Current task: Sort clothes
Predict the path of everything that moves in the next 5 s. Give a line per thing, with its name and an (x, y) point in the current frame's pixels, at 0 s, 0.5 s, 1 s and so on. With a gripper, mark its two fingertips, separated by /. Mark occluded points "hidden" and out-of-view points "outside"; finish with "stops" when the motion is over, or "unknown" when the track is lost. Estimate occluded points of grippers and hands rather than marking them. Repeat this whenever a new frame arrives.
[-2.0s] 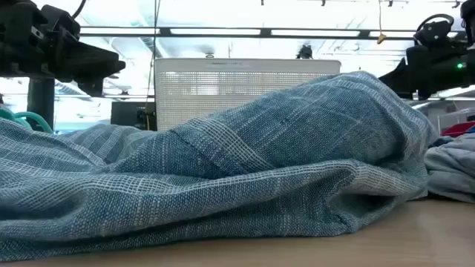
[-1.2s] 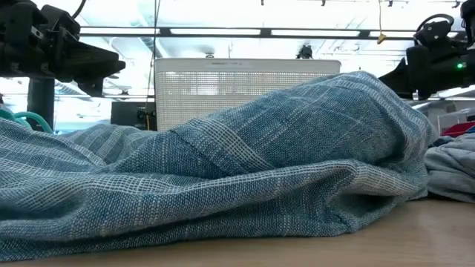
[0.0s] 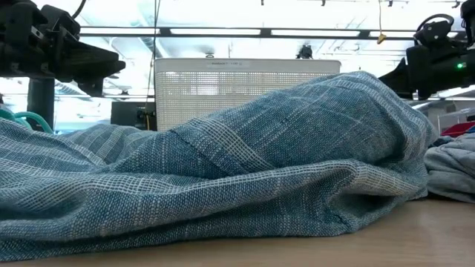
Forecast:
robot's left gripper: (124, 66)/(117, 58) (124, 66)/(117, 58) (122, 65)/(115, 55) (122, 46)/(116, 31) (122, 43)/(125, 35) (136, 83)/(141, 81) (120, 115)/(126, 112) (138, 149)/(143, 147) (143, 157)/(143, 157) (141, 130)/(141, 130) (155, 44)/(155, 44)

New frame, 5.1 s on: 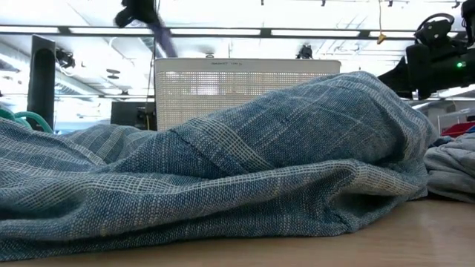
robot's left gripper: (165, 31)/(165, 31) (209, 26)/(209, 24) (213, 25)/(215, 17) (215, 6)/outside (207, 64)/(209, 58) (198, 112)/(197, 109) (202, 154)/(202, 154) (241, 66)/(241, 66) (234, 91)/(235, 85) (218, 163)/(220, 166) (247, 86)/(247, 86)

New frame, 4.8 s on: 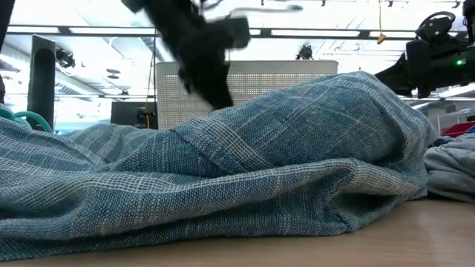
black sock: hidden (249, 65) (244, 26) (230, 92) hidden hidden hidden hidden hidden hidden hidden
robot's left gripper: (236, 120)/(237, 120) (258, 36)/(258, 36) (246, 4)/(246, 4) (231, 36)/(233, 34) outside (150, 15)/(150, 8) (136, 83)/(136, 78) (126, 131)/(128, 130) (114, 141)/(116, 140) (109, 137)/(112, 135) (96, 110)/(100, 110)
robot's right gripper: (363, 82)/(368, 86) (363, 82)/(368, 86) (363, 82)/(368, 86) (363, 81)/(368, 86) (363, 81)/(368, 85) (363, 62)/(365, 75) outside/(365, 3) outside/(358, 14) (376, 9)/(369, 26) stops

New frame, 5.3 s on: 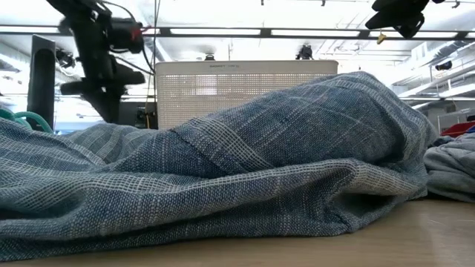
black Puma underwear: hidden hidden hidden hidden hidden (179, 39) (235, 37) (214, 54) (215, 68) hidden hidden
robot's left gripper: (110, 122)/(115, 122) (110, 145)/(116, 146) (128, 157)/(129, 157) (119, 138)/(119, 138) (136, 61)/(136, 61) outside outside outside (203, 23)/(207, 15) (192, 34)/(196, 29) (166, 57)/(169, 51)
robot's right gripper: (375, 9)/(368, 26) (374, 12)/(367, 29) (366, 18)/(360, 34) (361, 37)/(356, 51) (358, 59)/(355, 70) (349, 70)/(347, 78) (349, 69)/(347, 78) (349, 69)/(347, 77) (348, 69)/(346, 77) (346, 66)/(345, 75) (388, 91)/(387, 100)

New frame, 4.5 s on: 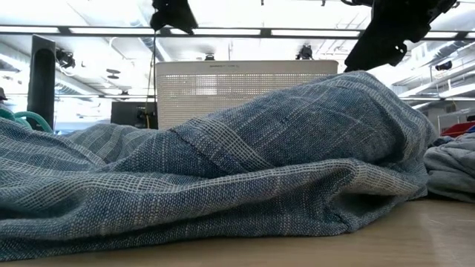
gray shirt: (457, 168) (457, 168) (457, 168) (458, 162) (450, 134) (380, 65) (270, 45) (271, 51) (260, 70) (268, 92) (270, 96)
robot's left gripper: (192, 34)/(196, 29) (166, 57)/(169, 51) (145, 65)/(147, 57) (137, 101)/(140, 93) (142, 115)/(144, 107) stops
robot's right gripper: (346, 66)/(345, 75) (388, 91)/(387, 100) outside outside (456, 34)/(455, 34) outside outside outside (251, 8)/(251, 8) (242, 114)/(247, 116) (236, 131)/(249, 136)

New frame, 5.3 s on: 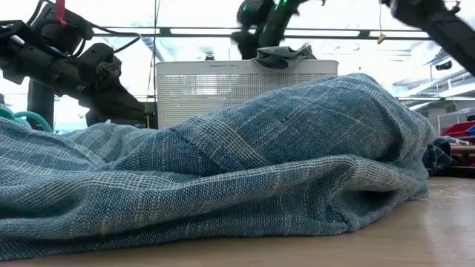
gray shirt: (270, 96) (270, 96) (270, 96) (270, 97) (270, 102) (270, 106) (272, 103) stops
robot's right gripper: (242, 80)/(255, 89) (271, 73)/(281, 77) (275, 99)/(276, 99) (275, 113)/(275, 113) (288, 158)/(288, 158) (297, 143)/(297, 143) (279, 59)/(279, 59) (295, 41)/(296, 41) (282, 26)/(282, 26) (291, 12)/(291, 12) (380, 65)/(381, 65)

